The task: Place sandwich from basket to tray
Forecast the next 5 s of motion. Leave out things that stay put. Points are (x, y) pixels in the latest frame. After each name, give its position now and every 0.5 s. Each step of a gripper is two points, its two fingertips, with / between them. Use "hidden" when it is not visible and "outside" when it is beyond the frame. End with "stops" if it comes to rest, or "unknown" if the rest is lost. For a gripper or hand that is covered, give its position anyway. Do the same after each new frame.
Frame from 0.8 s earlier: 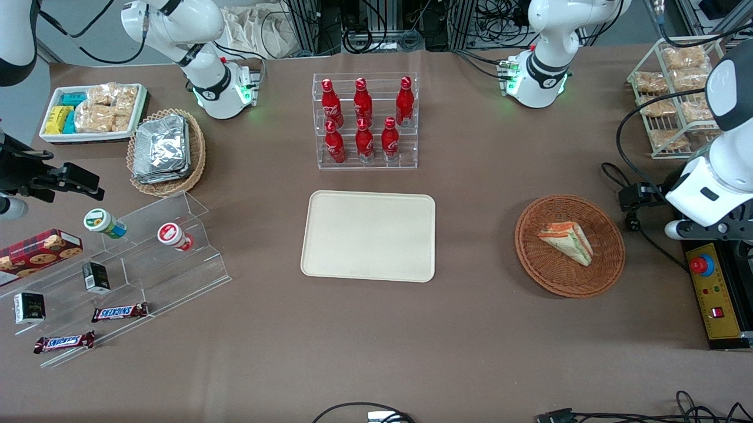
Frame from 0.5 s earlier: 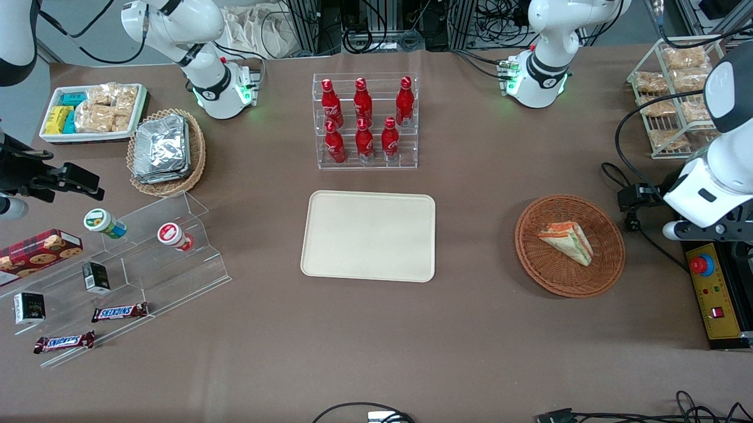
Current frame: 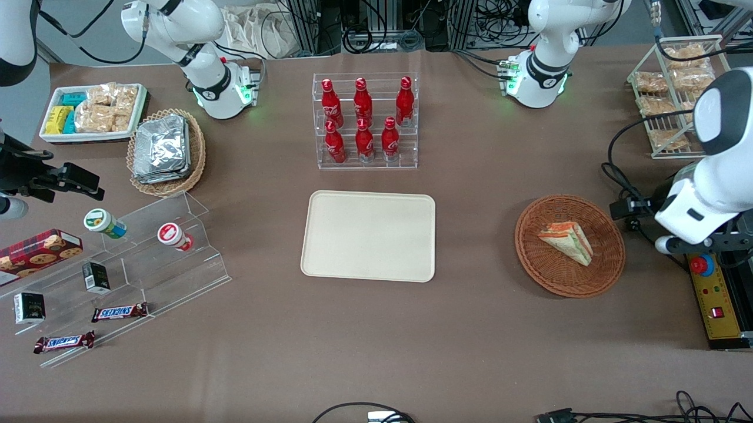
triangular wrapped sandwich: (567, 241) (567, 241) (567, 241) (567, 241) (567, 241) (567, 241) (567, 242) (566, 245) (569, 246) (527, 238) (468, 232)
gripper: (616, 215)/(660, 211) (592, 231)/(623, 212) (585, 233)/(606, 210) (579, 234)/(596, 209) (572, 239)/(587, 214) (569, 240)/(584, 215) (571, 244)/(586, 218) (558, 248)/(572, 226) (562, 248)/(570, 240) (544, 232)/(551, 231) (450, 210)/(457, 212)

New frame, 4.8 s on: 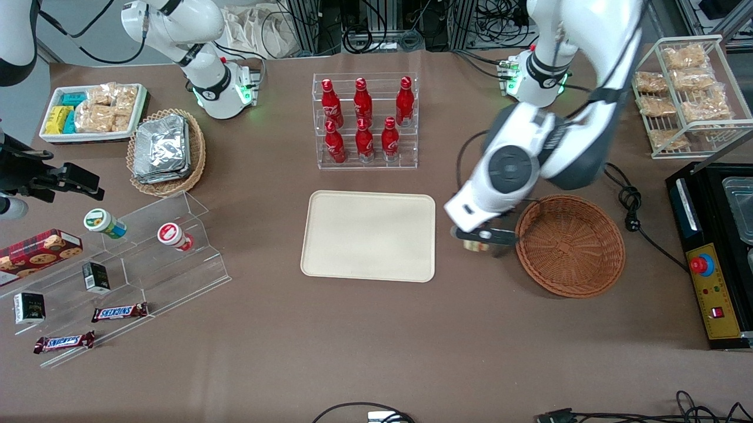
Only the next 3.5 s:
triangular wrapped sandwich: (478, 229) (447, 237) (417, 244) stops
gripper: (474, 209)/(481, 210) (413, 219)/(419, 220) (411, 231)/(417, 232) (409, 235)/(428, 238) (421, 226)/(454, 232) (505, 191)/(543, 199) (602, 185)/(647, 188) unknown

